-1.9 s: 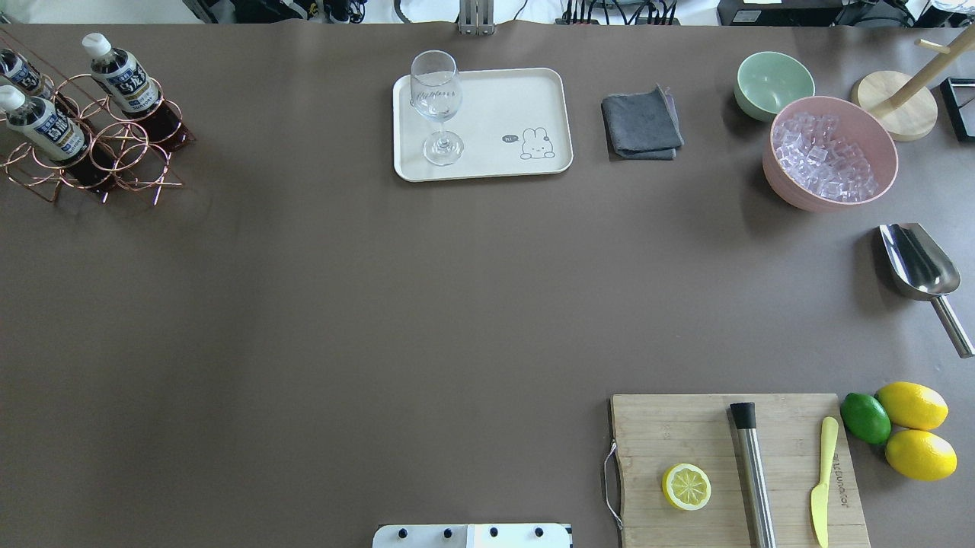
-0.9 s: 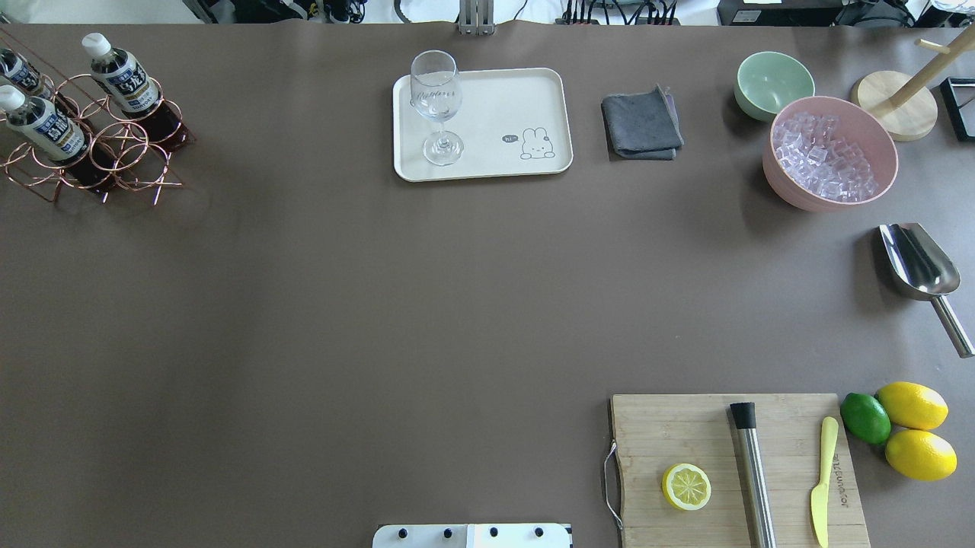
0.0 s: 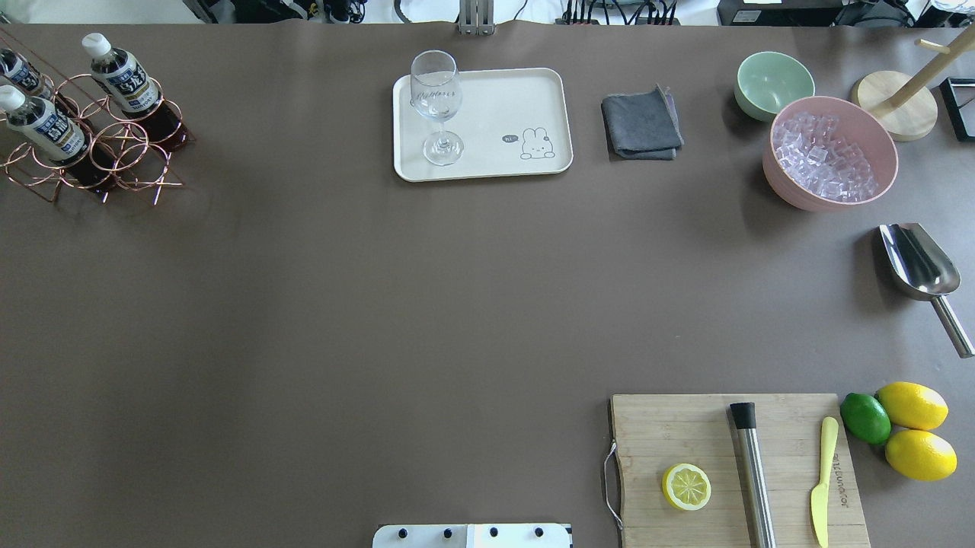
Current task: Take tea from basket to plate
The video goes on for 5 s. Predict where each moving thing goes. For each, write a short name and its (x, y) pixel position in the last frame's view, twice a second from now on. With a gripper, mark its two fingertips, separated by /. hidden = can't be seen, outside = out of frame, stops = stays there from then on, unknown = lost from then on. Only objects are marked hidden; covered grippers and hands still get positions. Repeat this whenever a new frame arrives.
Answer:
copper wire basket: (82, 134) (82, 134) (82, 134) (82, 134) (82, 134) (82, 134) (82, 134) (82, 134) (82, 135) (81, 141) (98, 161)
tea bottle with white cap: (139, 94) (139, 94) (139, 94) (139, 94) (139, 94) (139, 94) (139, 94) (139, 94) (137, 95) (136, 103) (157, 121)
tea bottle with white cap: (59, 140) (59, 140) (59, 140) (59, 140) (59, 140) (59, 140) (59, 140) (59, 140) (59, 141) (56, 147) (70, 167)
tea bottle with white cap: (30, 85) (30, 85) (30, 85) (30, 85) (30, 85) (30, 85) (30, 85) (30, 85) (29, 86) (26, 90) (38, 107)
robot's right gripper: outside outside (967, 179)/outside (859, 180)/(898, 159) (749, 182)/(790, 161) (714, 199)/(752, 174) (710, 200)/(748, 174) (712, 210)/(749, 181) stops

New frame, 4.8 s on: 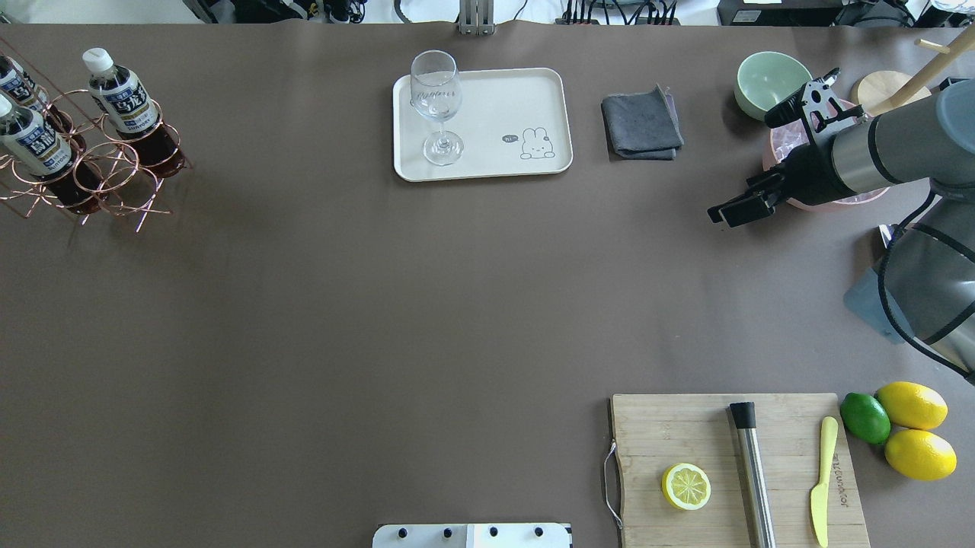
copper wire basket: (79, 151) (138, 184) (229, 226) (372, 284) (438, 311) (480, 328) (461, 324) stops
tea bottle with white cap: (136, 116) (204, 134) (298, 166) (433, 223) (497, 257) (539, 285) (521, 282) (524, 286) stops
tea bottle with white cap: (49, 155) (117, 193) (216, 240) (365, 304) (430, 335) (469, 357) (450, 350) stops
tea bottle with white cap: (23, 96) (70, 133) (154, 181) (299, 249) (366, 278) (411, 295) (396, 286) stops
robot's left gripper: outside (4, 65)/(13, 51) (139, 129)/(143, 112) (322, 210)/(323, 193) (420, 273)/(421, 256) (457, 287)/(458, 270) (451, 283)/(452, 266) (442, 283)/(443, 266) (440, 284)/(441, 268) stops
robot's right gripper: (710, 215)/(746, 186) (711, 216)/(746, 187) (714, 217)/(749, 189) (722, 224)/(756, 194) (726, 211)/(759, 179) (729, 194)/(764, 165) (717, 171)/(751, 140) (666, 168)/(702, 133) (623, 210)/(655, 169) (598, 217)/(629, 172) (578, 241)/(606, 193)

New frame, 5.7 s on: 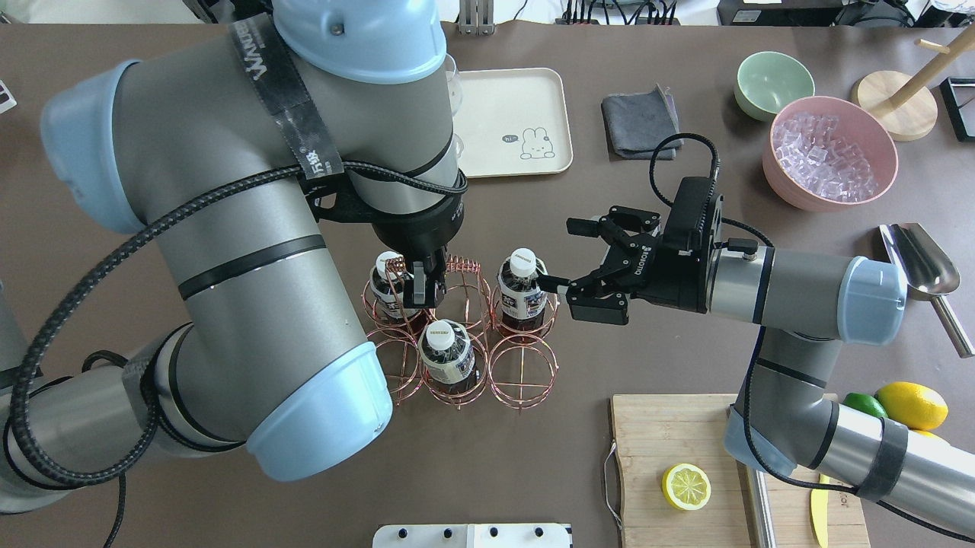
copper wire basket: (459, 329) (459, 331) (459, 334) (458, 338) (457, 338) (454, 339) (452, 335) (453, 333) (462, 327) (469, 323) (477, 322)
tea bottle with white cap: (523, 292) (523, 294) (523, 295) (524, 297) (523, 297) (517, 298) (518, 289) (518, 288) (527, 272) (538, 248) (565, 199)
tea bottle with white cap: (448, 356) (448, 358) (448, 359) (451, 362) (449, 362) (447, 365) (445, 359) (445, 358) (458, 352) (465, 347) (469, 351)
robot's left gripper: (436, 290)/(437, 273) (436, 292)/(437, 276) (437, 297)/(438, 280) (438, 314)/(440, 297) (436, 320)/(438, 303) (440, 305)/(442, 288) (438, 300)/(439, 282) stops
robot's right gripper: (540, 278)/(566, 226) (518, 283)/(547, 230) (508, 289)/(537, 237) (504, 285)/(531, 237) (504, 283)/(529, 238) (506, 279)/(528, 240) (507, 270)/(522, 245) (509, 266)/(520, 246) (514, 247)/(527, 227) (526, 221)/(538, 201) (554, 168)/(568, 147)

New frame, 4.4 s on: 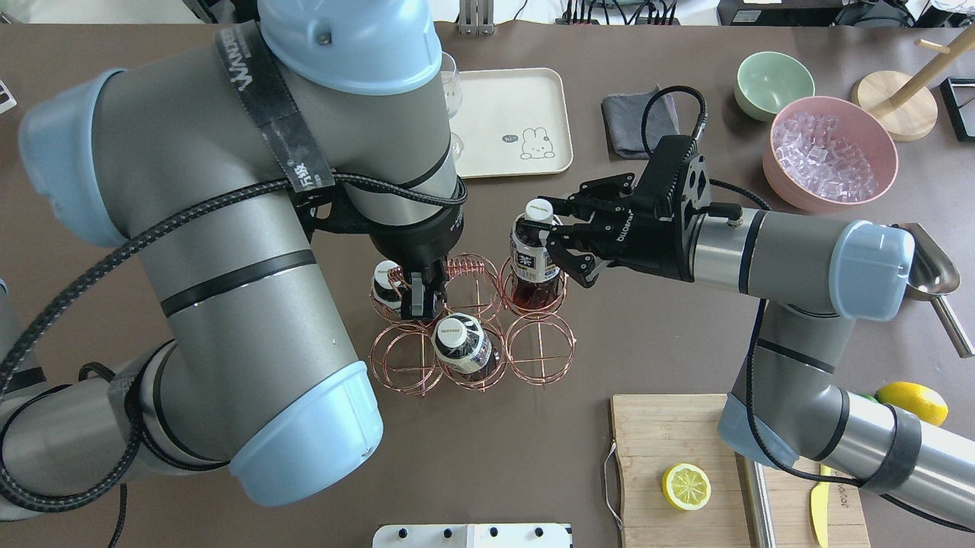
copper wire basket: (468, 323) (476, 322) (480, 321) (458, 318) (425, 305) (296, 263) (136, 226) (70, 185) (5, 143) (8, 142) (34, 117)
tea bottle with white cap: (535, 254) (561, 205) (587, 158) (605, 133) (617, 108) (611, 80) (599, 62) (572, 60) (546, 58) (532, 76) (523, 93)
tea bottle with white cap: (465, 347) (469, 350) (470, 353) (452, 352) (420, 341) (279, 297) (134, 271) hidden hidden (0, 170) (15, 142)
tea bottle with white cap: (398, 289) (402, 287) (403, 285) (387, 290) (360, 282) (226, 233) (79, 199) hidden hidden hidden (0, 82)
robot's left gripper: (437, 299)/(438, 282) (434, 300)/(436, 282) (432, 299)/(434, 282) (429, 297)/(430, 280) (382, 262)/(384, 245) (219, 218)/(223, 201) outside outside outside outside outside
robot's right gripper: (523, 226)/(535, 205) (550, 176)/(563, 155) (594, 111)/(609, 90) (625, 80)/(639, 58) (622, 54)/(637, 35) (613, 27)/(628, 9) outside outside (539, 10)/outside (529, 34)/(546, 23) (519, 58)/(536, 46)

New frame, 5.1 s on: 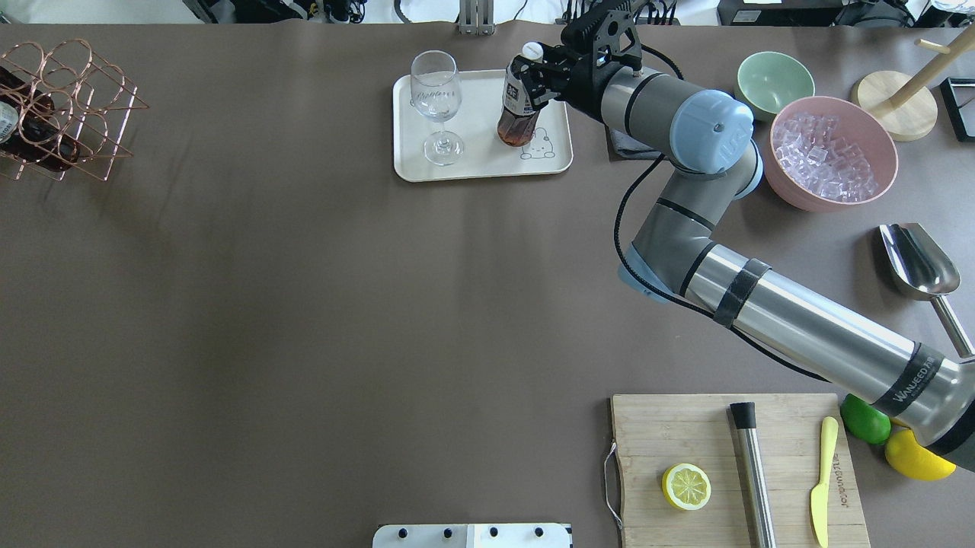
copper wire basket: (43, 107) (34, 102) (47, 105) (63, 109) stops
robot's left gripper: outside outside outside outside outside outside (33, 175)/(78, 121) (78, 218)/(127, 165) (101, 243)/(151, 192) (120, 260)/(165, 211) (120, 260)/(163, 211)
robot's right gripper: (518, 61)/(535, 49) (517, 67)/(534, 56) (517, 70)/(533, 58) (518, 72)/(535, 60) (518, 73)/(536, 61) (510, 79)/(545, 53) (523, 63)/(569, 29) (596, 90)/(637, 56) (696, 154)/(736, 127) (788, 171)/(835, 152) (856, 163)/(908, 150)

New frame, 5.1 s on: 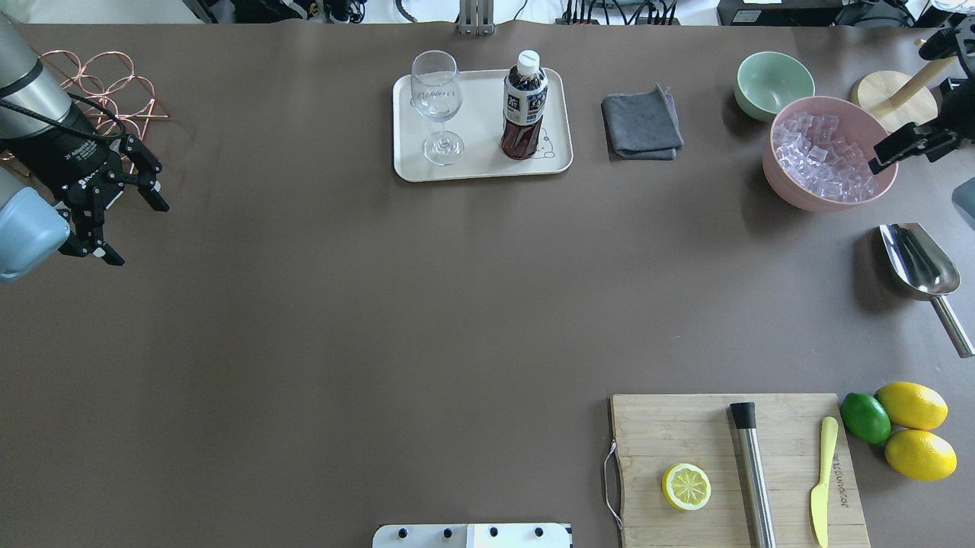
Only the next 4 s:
robot's left gripper: (117, 261)/(160, 212) (110, 249)/(152, 196) (106, 248)/(148, 196) (100, 246)/(137, 192) (84, 238)/(127, 183) outside/(64, 224) outside outside outside
robot's right gripper: (876, 171)/(928, 159) outside outside outside outside outside outside outside outside

